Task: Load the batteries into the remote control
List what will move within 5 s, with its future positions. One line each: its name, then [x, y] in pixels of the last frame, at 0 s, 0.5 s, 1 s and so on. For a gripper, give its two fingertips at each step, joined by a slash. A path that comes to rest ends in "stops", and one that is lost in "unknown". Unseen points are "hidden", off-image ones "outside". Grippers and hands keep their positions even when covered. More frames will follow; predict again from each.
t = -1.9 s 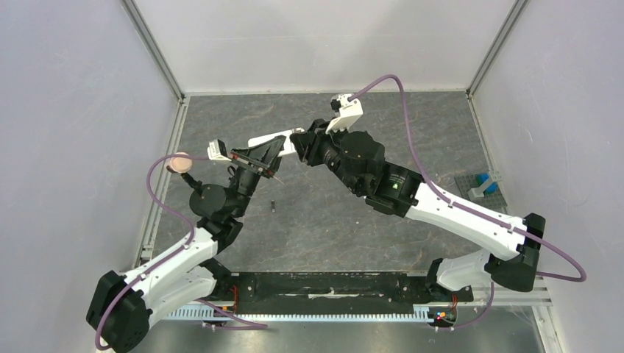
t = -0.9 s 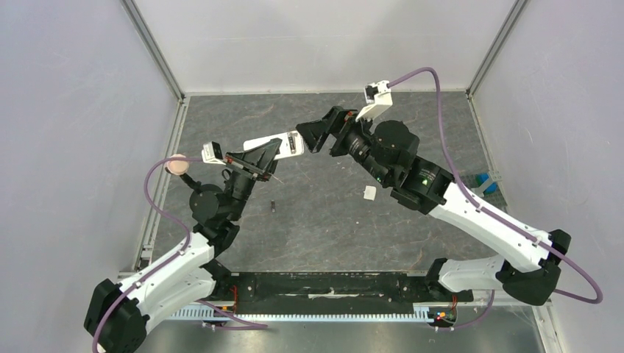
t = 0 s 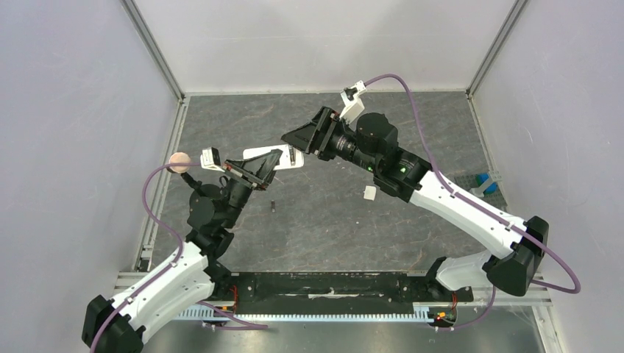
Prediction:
white remote control: [274, 158] [273, 159] [274, 160] [274, 160] [274, 160] [274, 159] [275, 157] [284, 160] [297, 167] [308, 183] [314, 189]
small dark battery: [293, 156] [292, 156] [293, 157] [293, 157] [293, 158] [293, 157] [294, 157] [302, 160] [311, 168] hidden hidden
robot's left gripper: [281, 150]/[280, 149] [281, 151]/[280, 150] [282, 152]/[280, 151] [281, 152]/[280, 151] [282, 152]/[280, 151] [281, 150]/[280, 150] [281, 150]/[280, 149] [288, 156]/[288, 155] [303, 163]/[305, 161] [313, 183]/[316, 182] [318, 188]/[322, 188]
robot's right gripper: [283, 136]/[297, 140] [285, 135]/[291, 138] [285, 135]/[289, 137] [286, 140]/[292, 142] [286, 143]/[292, 145] [286, 143]/[290, 145] [286, 143]/[296, 146] [303, 150]/[316, 149] [315, 167]/[327, 166] [322, 188]/[328, 188] [326, 193]/[329, 194]

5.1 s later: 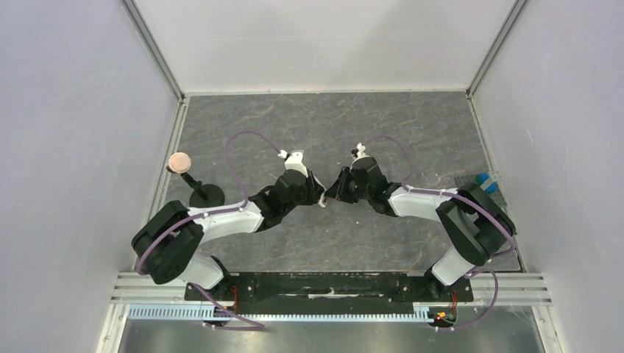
white remote control: [315, 189] [313, 174] [314, 161] [321, 156] [328, 151] [331, 149] [333, 150] [334, 151] [336, 150] stops
robot's left gripper: [318, 188]/[322, 188] [318, 173]/[322, 172] [324, 157]/[326, 155] [335, 148]/[335, 146] [337, 145]/[337, 143] [339, 145]/[339, 143] [341, 146]/[340, 144] [342, 146]/[342, 144] [344, 143]/[344, 141] stops
robot's right gripper: [327, 193]/[330, 194] [338, 174]/[339, 175] [342, 143]/[343, 143] [348, 131]/[350, 131] [348, 136]/[350, 137] [348, 137]/[350, 137] [350, 138]/[352, 138] [353, 139]/[355, 139] [351, 141]/[354, 142] [353, 140]/[359, 141] [352, 139]/[361, 140]

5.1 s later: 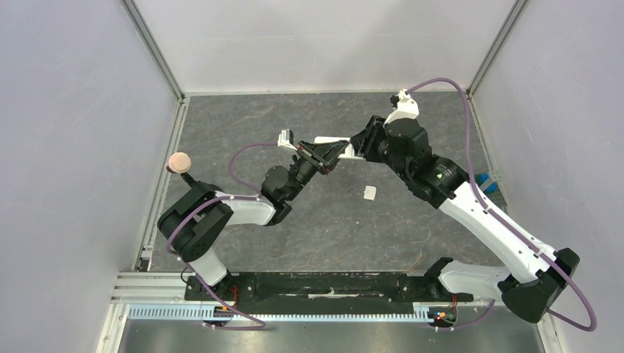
robot's right gripper: [353, 138]/[363, 139] [355, 131]/[377, 135] [354, 122]/[372, 137] [356, 134]/[368, 153] [358, 129]/[364, 151] [359, 129]/[362, 148] [356, 133]/[358, 147] [357, 133]/[358, 145] [359, 132]/[360, 147] [361, 132]/[367, 149] [365, 129]/[375, 138]

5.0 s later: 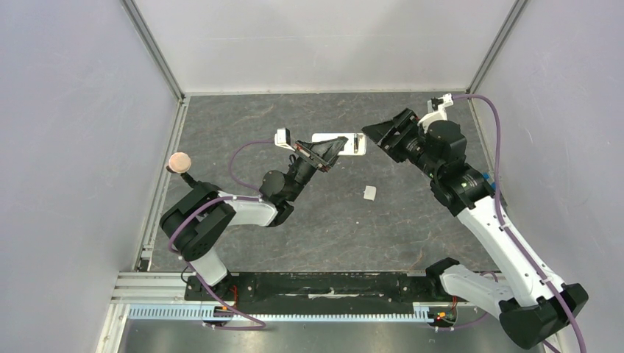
white remote control: [339, 144] [339, 144] [340, 145] [340, 145] [341, 146] [341, 147] [341, 147] [341, 147] [338, 149] [334, 153] [326, 152]
small dark battery: [356, 143] [356, 144] [356, 145] [357, 146] [357, 147] [358, 148] [358, 149] [357, 151] [353, 154] [349, 157] [341, 156]
robot's left gripper: [347, 138]/[346, 137] [347, 139]/[346, 137] [348, 140]/[347, 139] [348, 140]/[348, 139] [349, 140]/[348, 139] [349, 141]/[348, 140] [349, 140]/[348, 139] [348, 140]/[348, 138] [344, 141]/[344, 138] [342, 145]/[342, 142] [333, 144]/[333, 141]
robot's right gripper: [364, 128]/[375, 137] [358, 128]/[373, 139] [351, 129]/[360, 142] [358, 128]/[364, 141] [358, 131]/[362, 141] [358, 133]/[363, 142] [360, 134]/[366, 140] [360, 136]/[368, 140] [356, 140]/[367, 141] [353, 145]/[371, 143] [345, 140]/[372, 138]

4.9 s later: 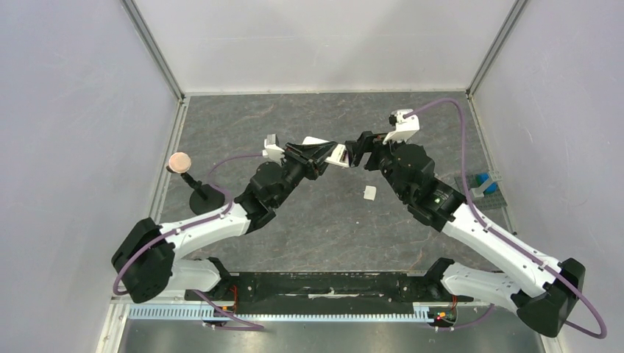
white remote control: [327, 152] [318, 154] [318, 155] [318, 155] [319, 155] [317, 153] [307, 154] [274, 144] [243, 142] [209, 148] [211, 149]
small dark battery: [342, 155] [334, 159] [333, 161] [333, 161] [334, 161] [332, 160] [324, 161] [292, 154] [261, 152] [231, 154] [233, 156]
robot's left gripper: [335, 145]/[334, 141] [326, 146]/[325, 144] [327, 147]/[326, 146] [327, 147]/[327, 146] [328, 148]/[328, 146] [328, 146]/[327, 144] [316, 148]/[316, 147] [285, 135]/[289, 135] [253, 133]/[257, 134] [219, 136]/[223, 136] [222, 138]/[227, 138]
robot's right gripper: [346, 142]/[372, 139] [342, 147]/[362, 146] [337, 160]/[347, 158] [336, 158]/[343, 159] [337, 158]/[340, 159] [336, 156]/[339, 158] [343, 147]/[351, 153] [318, 179]/[335, 180] [264, 199]/[279, 194] [273, 205]/[283, 202] [284, 204]/[285, 203]

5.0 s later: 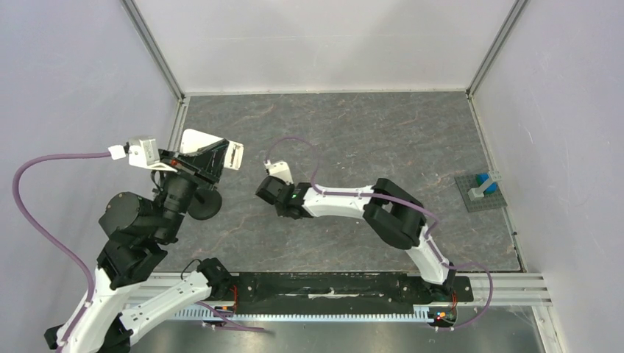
white remote control: [212, 149] [283, 137] [316, 151] [320, 155] [321, 154] [321, 154] [317, 156] [316, 157] [315, 157] [318, 162] [319, 164]
small dark battery: [233, 156] [297, 148] [325, 164] [330, 167] [332, 166] [331, 166] [326, 168] [324, 169] [325, 168] [325, 175] [325, 177]
small dark battery: hidden [344, 164] [345, 160] [337, 170] [335, 169] [334, 168] [330, 170] [327, 171] [328, 171] [327, 178] hidden
robot's left gripper: [223, 138]/[228, 138] [288, 130]/[292, 131] [325, 148]/[328, 148] [326, 151]/[329, 151] [327, 150]/[330, 149] [327, 152]/[330, 151] [323, 153]/[326, 152] [324, 159]/[326, 157] [319, 155]/[322, 153] [324, 163]/[326, 160] [326, 165]/[328, 163]
robot's right gripper: [287, 203]/[287, 203] [346, 167]/[347, 167] [346, 161]/[346, 161] [338, 174]/[339, 175] [337, 171]/[337, 171] [335, 171]/[336, 172] [330, 170]/[332, 174] [327, 163]/[334, 180] [335, 157]/[347, 176] [326, 168]/[343, 167] [321, 183]/[337, 178]

